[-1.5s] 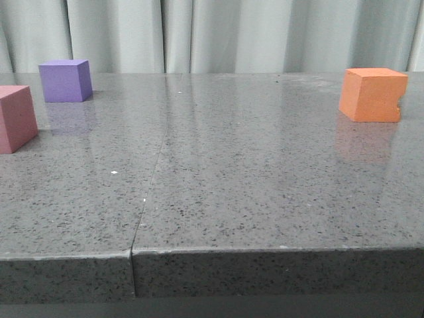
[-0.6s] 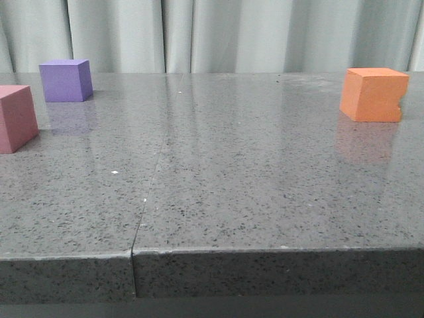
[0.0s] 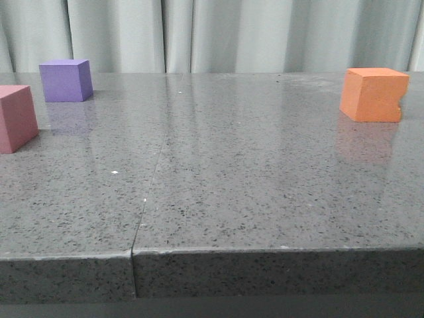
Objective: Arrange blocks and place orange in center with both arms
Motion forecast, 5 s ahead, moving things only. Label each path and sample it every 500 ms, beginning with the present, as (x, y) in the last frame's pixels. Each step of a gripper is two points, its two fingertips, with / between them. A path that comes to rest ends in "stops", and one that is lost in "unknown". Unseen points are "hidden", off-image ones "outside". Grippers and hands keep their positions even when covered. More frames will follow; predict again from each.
orange block: (374, 95) (374, 95) (374, 95) (374, 95) (374, 95) (373, 94) (372, 94) (370, 92) (324, 74) (259, 76) (235, 90)
robot's right gripper: outside outside outside (422, 12)/outside (367, 33)/(417, 42) (352, 71)/(399, 79) (348, 95)/(393, 102) (352, 95)/(388, 101) (314, 68)/(348, 76) (233, 76)/(270, 85) (213, 86)/(250, 97)

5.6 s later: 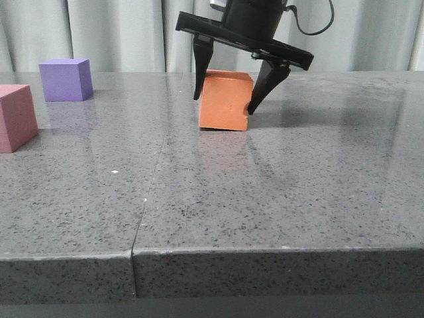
robot's right gripper: (206, 95)/(247, 108) (198, 64)/(238, 79) (214, 15)/(242, 26) outside outside outside outside outside stops

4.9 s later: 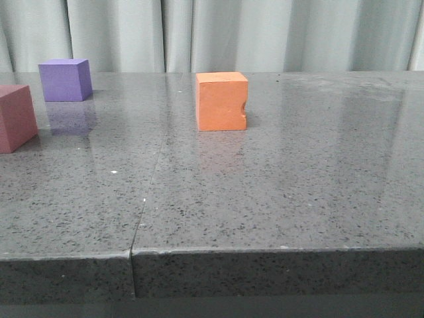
orange block: (222, 101) (222, 101) (222, 101) (222, 101) (222, 101) (221, 101) (180, 91) (113, 76) (47, 60) (38, 75) (35, 87)
robot's left gripper: outside outside (194, 6)/(206, 20) (215, 46)/(228, 63) (216, 64)/(229, 82) (218, 67)/(227, 79) (189, 49)/(207, 56) (123, 18)/(150, 18) (27, 23)/(62, 26) (8, 50)/(43, 51) (15, 52)/(49, 52)

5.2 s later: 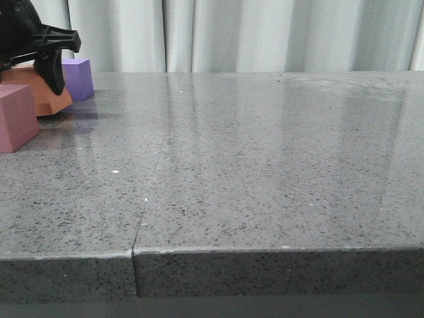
robot's left gripper: (13, 60)/(47, 60) (8, 63)/(51, 64) (0, 46)/(49, 46) outside outside outside outside outside outside outside outside

